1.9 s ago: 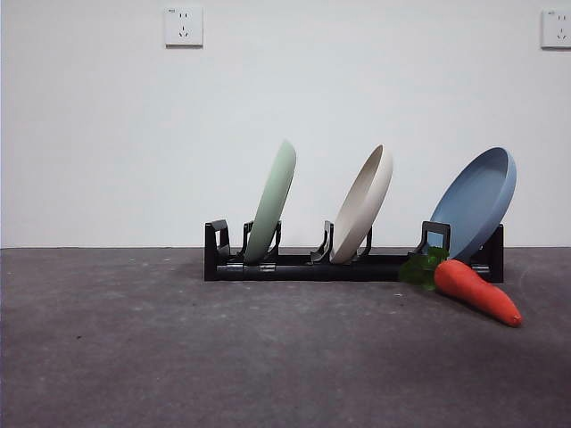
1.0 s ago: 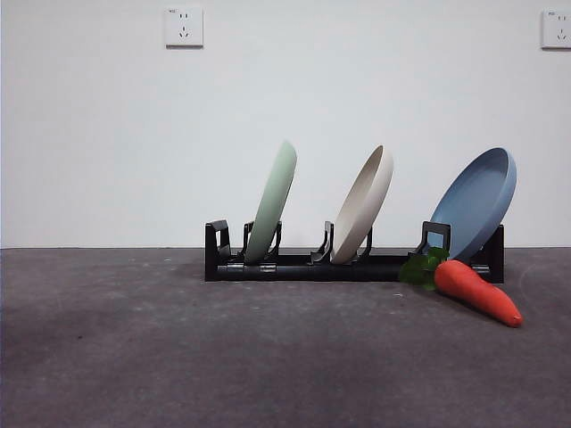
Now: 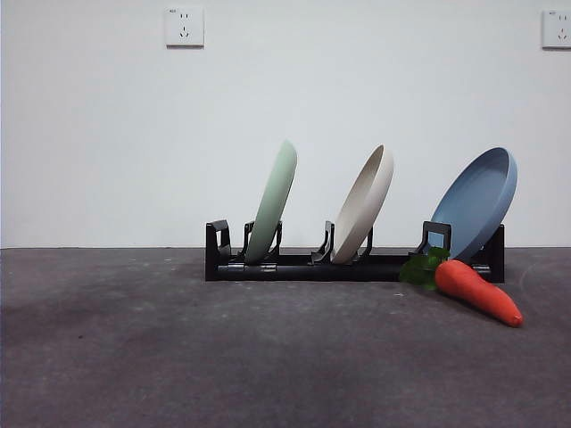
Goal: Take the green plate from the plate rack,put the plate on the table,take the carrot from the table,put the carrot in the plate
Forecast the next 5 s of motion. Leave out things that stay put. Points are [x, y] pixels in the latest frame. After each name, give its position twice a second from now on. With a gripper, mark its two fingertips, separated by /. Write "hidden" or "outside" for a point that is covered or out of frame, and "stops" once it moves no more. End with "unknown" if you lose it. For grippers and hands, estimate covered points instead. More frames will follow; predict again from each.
green plate: [270, 202] [270, 202] [270, 202] [269, 201] [267, 123] [220, 41] [272, 198] [310, 292] [320, 313] stops
left gripper: outside [218, 75]/[271, 43] [255, 177]/[306, 164] [281, 173]/[292, 175] [276, 86]/[285, 86] outside [277, 223]/[278, 239] [309, 294]/[311, 313] [320, 264]/[342, 300] outside outside

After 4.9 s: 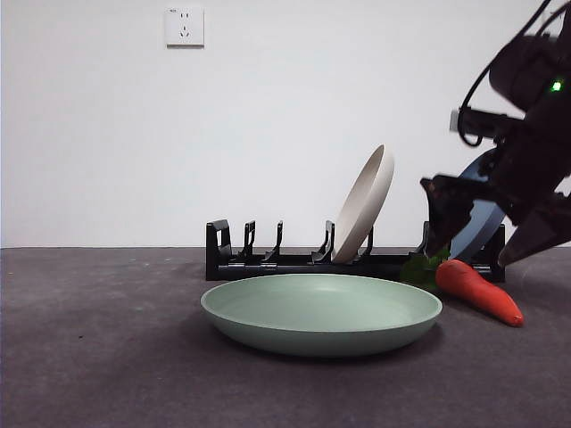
orange carrot with green leaves: [464, 286] [461, 285] [343, 204] [312, 293] stops
right gripper: [428, 258]/[500, 265] [438, 289]/[473, 282] [318, 209]/[354, 202] [288, 303]/[325, 293] [308, 133]/[386, 153] outside outside outside outside outside outside

